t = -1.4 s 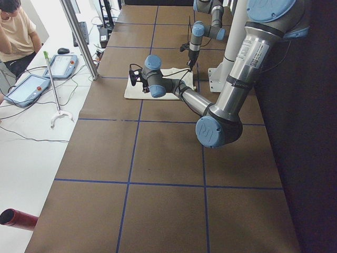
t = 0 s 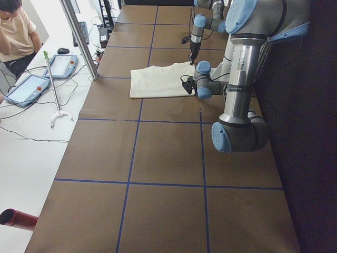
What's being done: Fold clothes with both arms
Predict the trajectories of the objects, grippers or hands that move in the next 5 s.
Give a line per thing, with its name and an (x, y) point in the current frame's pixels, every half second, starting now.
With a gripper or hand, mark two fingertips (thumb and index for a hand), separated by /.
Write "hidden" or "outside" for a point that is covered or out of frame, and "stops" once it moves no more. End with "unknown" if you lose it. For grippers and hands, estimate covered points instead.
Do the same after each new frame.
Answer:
cream cloth garment: (163, 81) (163, 81) (163, 81) (163, 81) (163, 81) (165, 79) (169, 77) (167, 78) (164, 78) (163, 78) (161, 78)
human hand on the left: outside outside outside (24, 31)/(29, 32) (12, 23)/(15, 22) (4, 18)/(8, 15) stops
robot's left gripper: (194, 94)/(189, 88) (199, 96)/(194, 90) (200, 96)/(197, 91) (202, 96)/(199, 92) (199, 93)/(199, 93) (200, 86)/(200, 86) (205, 75)/(205, 75) (191, 65)/(191, 65) (167, 68)/(167, 68) (155, 73)/(155, 73) (146, 81)/(146, 81)
robot's right gripper: (191, 65)/(191, 65) (191, 65)/(191, 65) (191, 65)/(191, 65) (191, 65)/(191, 65) (191, 65)/(191, 65) (194, 63)/(195, 63) (203, 58)/(203, 58) (192, 53)/(192, 53) (173, 53)/(173, 53) (164, 56)/(165, 56) (155, 61)/(157, 60)

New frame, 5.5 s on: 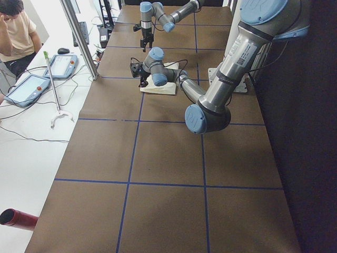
robot's left gripper: (139, 87)/(137, 77) (135, 103)/(136, 91) (128, 137)/(135, 123) (131, 167)/(139, 149) (144, 171)/(148, 152) (151, 175)/(154, 156) (151, 183)/(156, 164) (148, 179)/(154, 161) (148, 179)/(154, 160) (149, 180)/(154, 161) (152, 177)/(157, 158)
robot's right gripper: (144, 52)/(150, 48) (143, 34)/(147, 30) (145, 14)/(147, 10) (153, 5)/(154, 1) (159, 6)/(159, 1) (161, 6)/(161, 1) (160, 6)/(160, 2) stops

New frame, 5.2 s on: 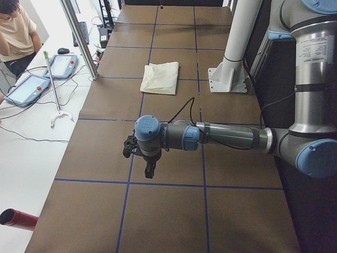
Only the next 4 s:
robot's left gripper: (152, 174)/(156, 156) (152, 176)/(157, 158) (152, 178)/(156, 160) (156, 182)/(160, 164) (156, 183)/(159, 164) (155, 181)/(158, 163) stops

